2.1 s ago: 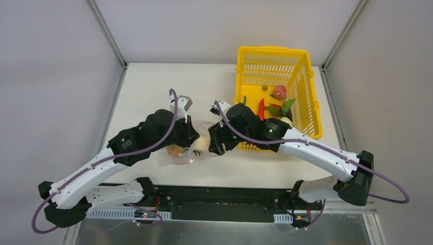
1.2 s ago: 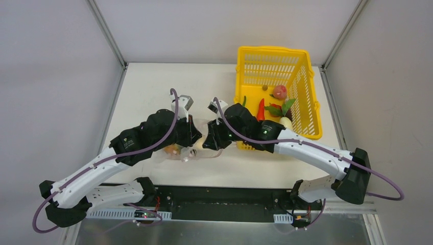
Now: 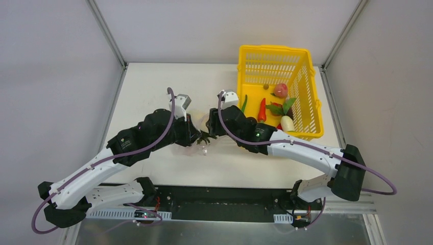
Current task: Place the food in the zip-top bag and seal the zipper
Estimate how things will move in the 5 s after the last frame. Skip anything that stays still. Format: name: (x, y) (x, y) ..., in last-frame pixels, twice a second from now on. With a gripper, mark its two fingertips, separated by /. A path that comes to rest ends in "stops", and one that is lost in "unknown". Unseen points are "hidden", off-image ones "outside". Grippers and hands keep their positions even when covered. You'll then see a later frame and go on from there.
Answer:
cream oval vegetable: (198, 125) (200, 129) (201, 129) (202, 133) (202, 131) (200, 127) (200, 129) (199, 130) stops
robot's left gripper: (202, 133)/(202, 134) (199, 132)/(199, 133) (198, 131)/(199, 132) (194, 129)/(195, 129) (196, 129)/(196, 129) (195, 129)/(195, 129) (193, 129)/(194, 129) (191, 129)/(191, 129) stops
robot's right gripper: (207, 123)/(217, 121) (205, 129)/(207, 128) (208, 135)/(210, 134) (209, 129)/(215, 125) (204, 129)/(204, 129) (212, 108)/(212, 108) (218, 108)/(226, 105) (265, 93)/(282, 95) (271, 112)/(289, 116) (277, 119)/(294, 121) (281, 120)/(288, 122)

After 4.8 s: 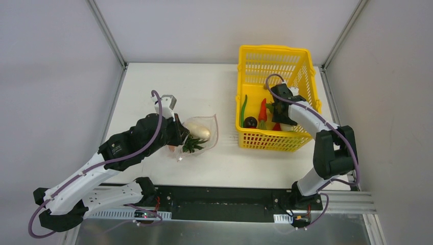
white radish with green leaves: (285, 120) (277, 115) (271, 109) (267, 101) (253, 98) (224, 112) (203, 130) (206, 139) (206, 140) (205, 142) (202, 144)
red tomato: (278, 129) (261, 129) (250, 129) (250, 129) (250, 129) hidden hidden hidden hidden hidden hidden
robot's right gripper: (280, 121)/(292, 123) (275, 112)/(283, 115) (271, 106)/(279, 109) (268, 98)/(275, 102) (254, 96)/(259, 97) (225, 113)/(228, 110) (200, 129)/(205, 125) (196, 139)/(204, 129) (203, 144)/(212, 133) (204, 149)/(212, 140) (204, 145)/(205, 143)

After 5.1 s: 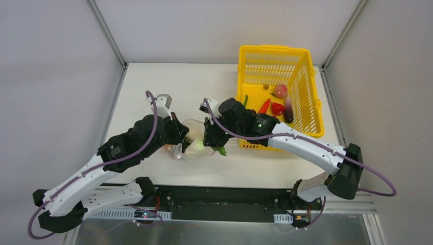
clear zip-top bag: (191, 139) (191, 139) (193, 139) (194, 139) (195, 139) (195, 139) (195, 139) (192, 138) (194, 138) (201, 140) (203, 139)
cream oval vegetable: (194, 132) (194, 132) (195, 132) (195, 132) (197, 133) (197, 133) (198, 133) (196, 133) (198, 134) (203, 135) (205, 135)
toy pineapple: (177, 146) (178, 146) (181, 147) (184, 150) (192, 154) (193, 154) (191, 154) (188, 153) (191, 153) (199, 155) (201, 156)
white radish with green leaves: (202, 144) (198, 138) (191, 141) (187, 146) (186, 146) (186, 147) (187, 146) (185, 146) (186, 146) (193, 147) (195, 148)
robot's right gripper: (204, 144)/(204, 144) (203, 134)/(203, 134) (193, 137)/(193, 137) (190, 141)/(191, 140) (194, 141)/(200, 135) (189, 143)/(192, 141) (190, 138)/(194, 135) (186, 146)/(187, 145) (188, 139)/(193, 135) (197, 136)/(203, 130) (190, 127)/(197, 122)

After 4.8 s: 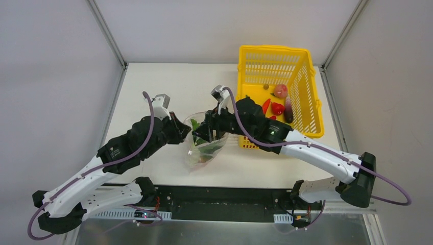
clear zip-top bag: (204, 139) (200, 139) (184, 139) (187, 139) (191, 139) stops
cream oval vegetable: (206, 135) (202, 135) (186, 133) (192, 132) (195, 134) stops
toy pineapple: (202, 156) (199, 156) (176, 155) (183, 156) stops
white radish with green leaves: (196, 148) (192, 147) (171, 146) (178, 147) (181, 149) stops
red tomato: hidden hidden (250, 129) (250, 129) (250, 129) (250, 129) (252, 128) (253, 127) (252, 114) (236, 111) (205, 129)
robot's left gripper: (190, 127)/(191, 127) (184, 125)/(184, 125) (171, 122)/(172, 122) (174, 124)/(174, 124) (179, 125)/(180, 125) (179, 126)/(179, 126) (179, 126)/(180, 126) stops
robot's right gripper: (192, 132)/(200, 125) (191, 122)/(197, 117) (221, 103)/(230, 98) (255, 104)/(270, 107) (265, 110)/(281, 114) (248, 115)/(263, 119) (246, 126)/(260, 129) (246, 129)/(258, 131) (253, 109)/(266, 111) (233, 111)/(242, 109) (198, 132)/(209, 122)

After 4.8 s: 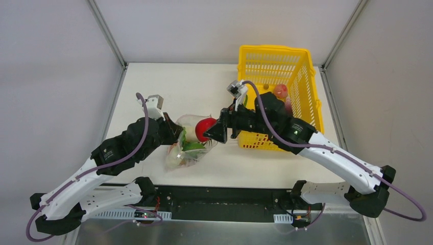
red tomato: (206, 129) (202, 128) (199, 133) (196, 138) (194, 140) stops
green pear: hidden hidden hidden (283, 128) (283, 128) (283, 128) (281, 125) (280, 122) (272, 104) (241, 111) (205, 126)
robot's right gripper: (204, 132)/(214, 123) (196, 130)/(211, 118) (200, 128)/(215, 116) (253, 95)/(270, 96) (272, 115)/(290, 119) (273, 122)/(292, 124) (274, 127)/(289, 128) (274, 117)/(288, 119) (269, 97)/(282, 101) (240, 101)/(247, 100) (199, 128)/(207, 119)

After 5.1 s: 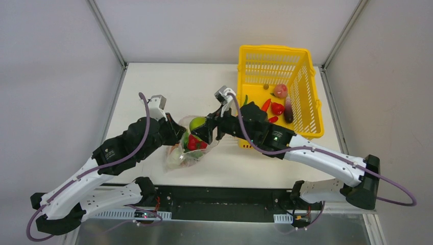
green pear: (199, 126) (196, 123) (193, 133) (193, 141) stops
robot's right gripper: (192, 130)/(202, 120) (186, 123)/(198, 111) (183, 141)/(194, 123) (199, 126)/(210, 114) (266, 94)/(280, 98) (264, 120)/(279, 124) (270, 127)/(281, 130) (270, 131)/(279, 134) (270, 134)/(280, 136) (267, 135)/(276, 138) (266, 135)/(280, 139)

